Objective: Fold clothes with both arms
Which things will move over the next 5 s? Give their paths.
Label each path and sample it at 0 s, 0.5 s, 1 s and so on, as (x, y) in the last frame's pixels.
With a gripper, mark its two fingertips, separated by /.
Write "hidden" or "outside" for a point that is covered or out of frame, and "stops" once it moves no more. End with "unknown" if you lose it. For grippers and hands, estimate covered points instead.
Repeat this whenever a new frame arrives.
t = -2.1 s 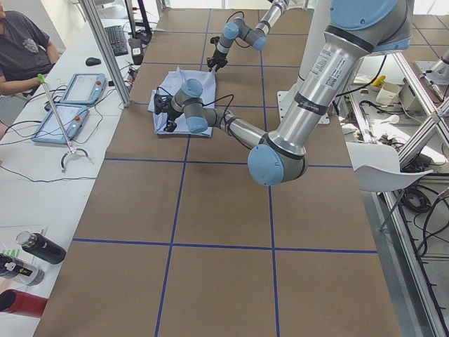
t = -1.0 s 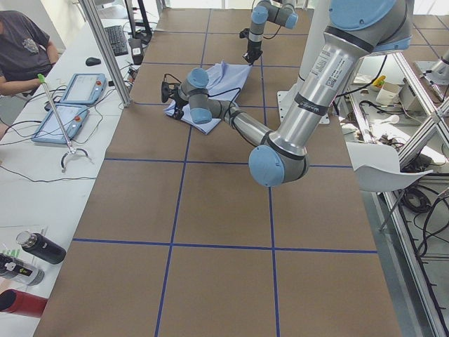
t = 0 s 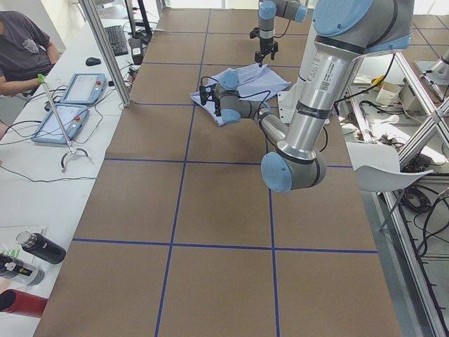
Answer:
light blue shirt: (239, 91) (239, 91) (239, 91) (235, 94) (229, 99) (223, 104) (216, 107) (210, 109) stops
robot's left gripper: (215, 113)/(213, 97) (223, 121)/(220, 107) (220, 125)/(218, 114) (219, 124)/(218, 118) (213, 122)/(212, 122) (183, 125)/(183, 124) (151, 119)/(152, 118) (164, 118)/(166, 104) (179, 121)/(183, 105) (183, 130)/(188, 114) (184, 134)/(189, 118)
robot's right gripper: (261, 67)/(272, 60) (232, 55)/(242, 49) (223, 53)/(234, 48) (221, 53)/(231, 48) (220, 53)/(231, 47) (220, 52)/(231, 47) (221, 53)/(231, 48) (223, 60)/(233, 54) (236, 74)/(242, 66) (246, 85)/(246, 75) (249, 93)/(246, 82)

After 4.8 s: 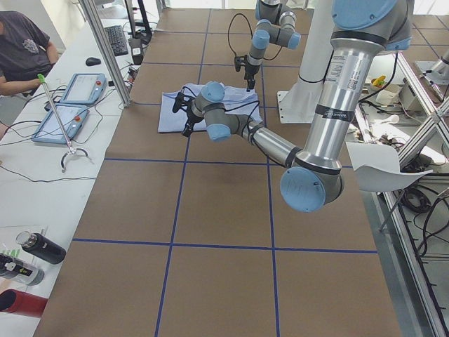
robot's right gripper: (248, 91)/(246, 80) (251, 97)/(247, 85) (250, 100)/(245, 88) (245, 91)/(240, 79) (249, 81)/(245, 70) (244, 79)/(241, 68) (230, 91)/(228, 79) (226, 92)/(224, 80) (235, 77)/(232, 66) (229, 79)/(227, 68) (210, 87)/(209, 75)

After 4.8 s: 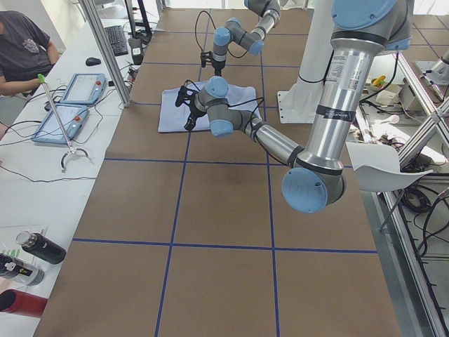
robot's left gripper: (186, 127)/(191, 111) (186, 127)/(191, 111) (186, 124)/(192, 107) (195, 114)/(200, 96) (201, 109)/(207, 91) (201, 106)/(207, 88) (202, 104)/(208, 86) stops
robot's right gripper: (218, 85)/(217, 74) (201, 84)/(201, 72) (202, 75)/(202, 64) (215, 68)/(217, 58) (226, 72)/(234, 65) (231, 75)/(243, 72) (235, 82)/(246, 79) (240, 87)/(251, 84) (244, 89)/(253, 86) (245, 90)/(253, 87) (248, 90)/(249, 89)

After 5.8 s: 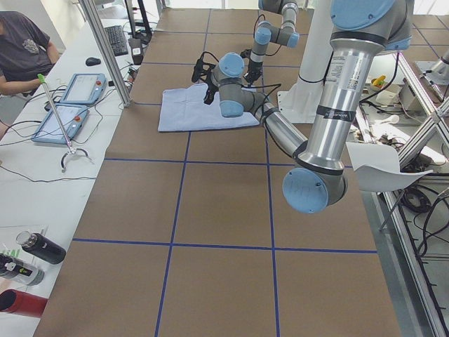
light blue shirt: (209, 107) (214, 105) (216, 105) (218, 105) (219, 105) (219, 105) (219, 105) (219, 105) (219, 105) (216, 103) (211, 103)
robot's left gripper: (206, 99)/(212, 81) (226, 95)/(227, 76) (249, 103)/(244, 87) (258, 117)/(253, 102) (264, 122)/(259, 109) (268, 124)/(263, 113) (269, 126)/(265, 116) (267, 124)/(265, 119) (267, 122)/(266, 120) (267, 109)/(266, 109) (242, 93)/(242, 93)
robot's right gripper: (250, 87)/(250, 87) (256, 85)/(256, 85) (260, 84)/(260, 84) (261, 85)/(262, 85) (261, 85)/(262, 85) (261, 85)/(261, 85) (261, 85)/(261, 85) (261, 85)/(261, 85) (261, 84)/(261, 84) (259, 79)/(259, 79) (246, 69)/(247, 69)

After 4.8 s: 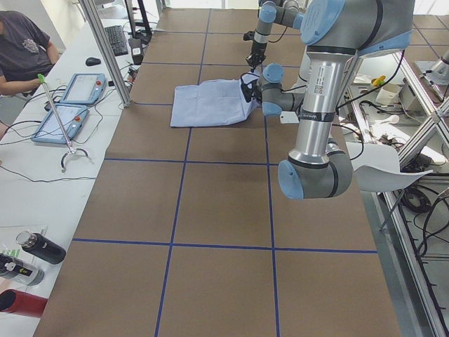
light blue shirt: (215, 103) (206, 103) (202, 102) (198, 102) (195, 101) stops
robot's left gripper: (254, 98)/(254, 98) (225, 93)/(225, 93) (204, 97)/(204, 97) (195, 102)/(195, 102) (184, 112)/(184, 112) (170, 122)/(169, 114) (170, 121)/(169, 111) (175, 126)/(177, 115) (166, 150)/(176, 135) (150, 174)/(164, 158) (147, 190)/(160, 171)
robot's right gripper: (253, 72)/(253, 72) (234, 66)/(234, 66) (212, 64)/(212, 64) (198, 73)/(198, 72) (190, 79)/(190, 79) (176, 79)/(183, 76) (171, 74)/(184, 70) (176, 62)/(186, 57) (185, 44)/(192, 37) (196, 27)/(199, 20) (209, 11)/(211, 5)

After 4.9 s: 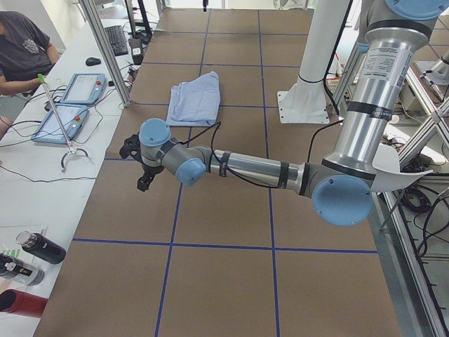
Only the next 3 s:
robot's left gripper: (147, 188)/(160, 170) (142, 200)/(156, 180) (151, 207)/(164, 186) (165, 220)/(177, 197) (168, 226)/(179, 204) stops
robot's right gripper: (207, 12)/(209, 6) (221, 10)/(222, 4) (226, 10)/(226, 4) stops

